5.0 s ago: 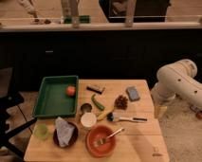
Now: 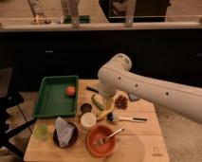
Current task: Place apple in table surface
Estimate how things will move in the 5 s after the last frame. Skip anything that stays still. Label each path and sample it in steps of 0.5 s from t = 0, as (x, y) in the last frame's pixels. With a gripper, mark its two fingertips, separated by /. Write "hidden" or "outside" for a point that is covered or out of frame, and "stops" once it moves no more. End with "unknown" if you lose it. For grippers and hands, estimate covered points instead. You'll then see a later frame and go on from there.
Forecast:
robot's right gripper: (107, 108)/(96, 87) (100, 106)/(89, 85) (96, 103)/(85, 83) (91, 102)/(80, 83) (90, 100)/(78, 81) (88, 98)/(76, 80) (87, 95)/(75, 78) (86, 93)/(73, 77) (85, 92)/(72, 77) (83, 92)/(70, 77) (83, 93)/(70, 78)

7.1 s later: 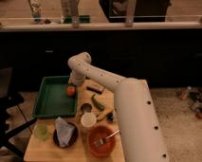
robot's right gripper: (81, 96)/(69, 83) (80, 97)/(68, 84) (80, 96)/(69, 83) (78, 94)/(67, 82) (75, 94)/(66, 80) (70, 95)/(63, 80) (67, 97)/(62, 81) (67, 98)/(64, 82) (69, 99)/(67, 83) (70, 100)/(68, 84) (71, 101)/(69, 85)

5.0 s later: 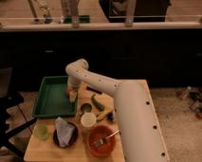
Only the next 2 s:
red apple: (70, 92) (70, 94) (70, 95) stops
robot's right gripper: (71, 101)/(69, 85) (71, 100)/(70, 86) (71, 96)/(70, 89) (72, 92)/(72, 91) (75, 91)/(75, 88)

